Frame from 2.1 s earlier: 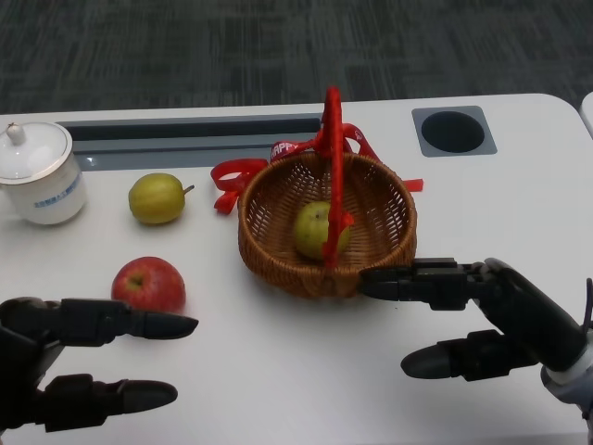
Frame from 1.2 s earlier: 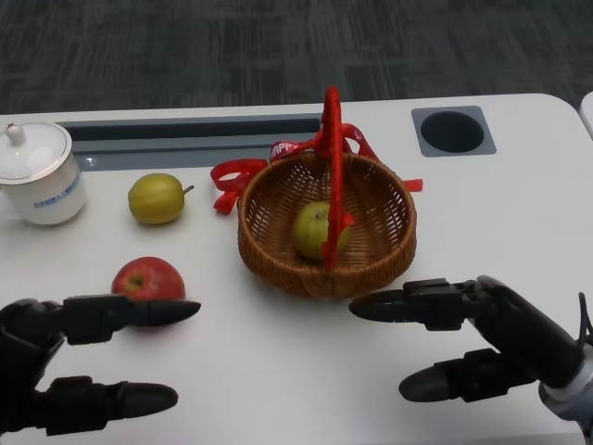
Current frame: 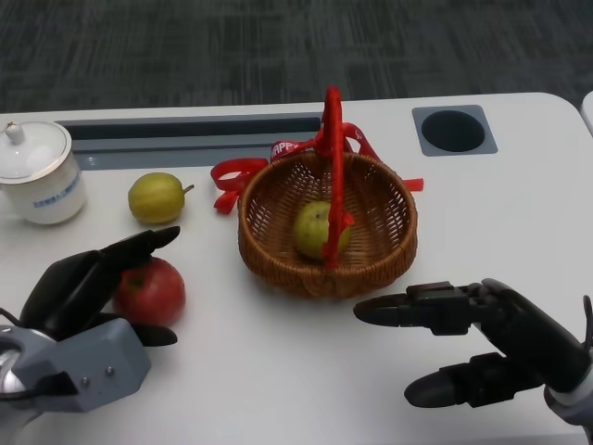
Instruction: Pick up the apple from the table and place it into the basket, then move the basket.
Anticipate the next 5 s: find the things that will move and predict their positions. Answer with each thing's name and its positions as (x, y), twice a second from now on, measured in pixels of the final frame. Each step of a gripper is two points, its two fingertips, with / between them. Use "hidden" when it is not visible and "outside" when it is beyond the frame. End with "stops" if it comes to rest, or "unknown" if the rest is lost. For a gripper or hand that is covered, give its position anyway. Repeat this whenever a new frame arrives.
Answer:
red apple: (148, 293) (147, 288) (166, 265) (184, 222) (248, 163) (276, 174) (290, 230) (294, 237) (298, 240) (294, 237) (288, 232)
green pear: (322, 230) (322, 230) (322, 230) (322, 230) (322, 230) (323, 228) (322, 224) (317, 222) (317, 221) (317, 219) (317, 216)
left gripper: (176, 338)/(179, 230) (172, 332)/(171, 233) (194, 310)/(185, 205) (215, 273)/(202, 157) (273, 218)/(270, 97) (299, 218)/(300, 114) (302, 264)/(312, 163) (269, 244)/(283, 84) (219, 292)/(234, 130) (193, 316)/(212, 164) (173, 335)/(197, 195)
right gripper: (405, 395)/(355, 311) (409, 395)/(358, 311) (409, 394)/(358, 311) (408, 393)/(357, 311) (406, 395)/(356, 312) (409, 400)/(359, 318) (410, 399)/(359, 315) (420, 380)/(372, 296) (434, 314)/(389, 233) (427, 295)/(380, 220) (416, 288)/(364, 219)

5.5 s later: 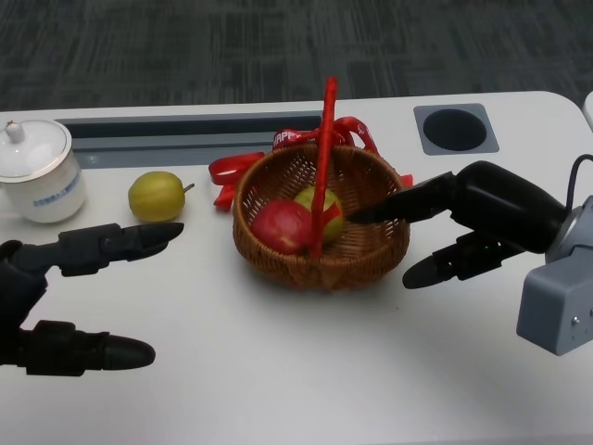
red apple: (283, 228) (283, 228) (281, 229) (280, 233) (278, 230) (282, 213) (286, 201) (293, 203) (311, 208) (320, 210) (324, 209)
wicker basket with red handle: (321, 208) (321, 208) (319, 208) (318, 210) (318, 207) (324, 195) (327, 189) (330, 190) (339, 191) (345, 191) (350, 190)
green pear: (317, 213) (317, 213) (314, 214) (316, 214) (318, 205) (324, 197) (327, 197) (338, 199) (362, 205) (375, 210) (381, 214)
left gripper: (154, 354)/(183, 226) (161, 355)/(190, 228) (165, 378)/(195, 247) (170, 395)/(197, 259) (176, 403)/(199, 266) (178, 399)/(198, 265) (179, 398)/(198, 267) (181, 400)/(199, 268) (183, 406)/(200, 273) (182, 408)/(197, 275) (181, 407)/(193, 275)
right gripper: (404, 282)/(348, 218) (405, 270)/(346, 209) (397, 280)/(335, 221) (385, 324)/(319, 271) (365, 326)/(303, 274) (353, 286)/(306, 242) (357, 246)/(321, 212) (367, 260)/(333, 222) (373, 283)/(340, 234) (376, 291)/(344, 237) (376, 290)/(347, 235)

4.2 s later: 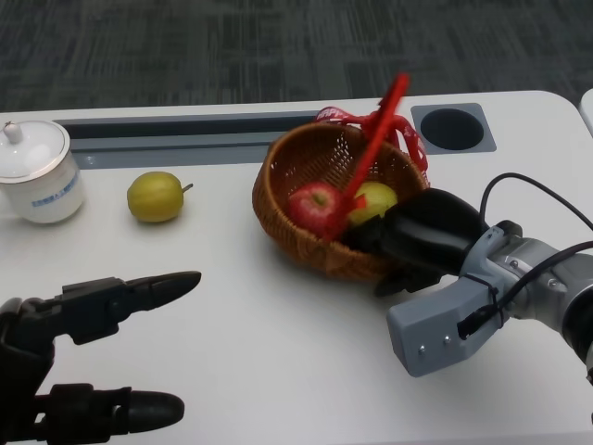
red apple: (318, 210) (322, 209) (352, 195) (400, 171) (414, 162) (411, 157) stops
wicker basket with red handle: (342, 191) (347, 190) (380, 178) (431, 158) (446, 151) (443, 149) stops
green pear: (372, 208) (377, 212) (406, 204) (451, 186) (466, 174) (465, 155) (463, 149) (461, 168) (457, 182) stops
left gripper: (183, 408)/(200, 275) (182, 407)/(196, 275) (179, 419)/(192, 285) (171, 440)/(185, 321) (163, 443)/(180, 349) (168, 443)/(188, 338) (174, 438)/(196, 318) (172, 422)/(193, 299) (170, 402)/(191, 276) (167, 382)/(186, 259) (167, 375)/(184, 252)
right gripper: (375, 292)/(343, 238) (376, 291)/(345, 236) (398, 272)/(369, 219) (437, 242)/(408, 193) (446, 234)/(419, 185) (447, 234)/(419, 166) (451, 237)/(423, 143) (455, 247)/(425, 143) (452, 268)/(420, 147) (406, 305)/(374, 179) (362, 320)/(330, 213)

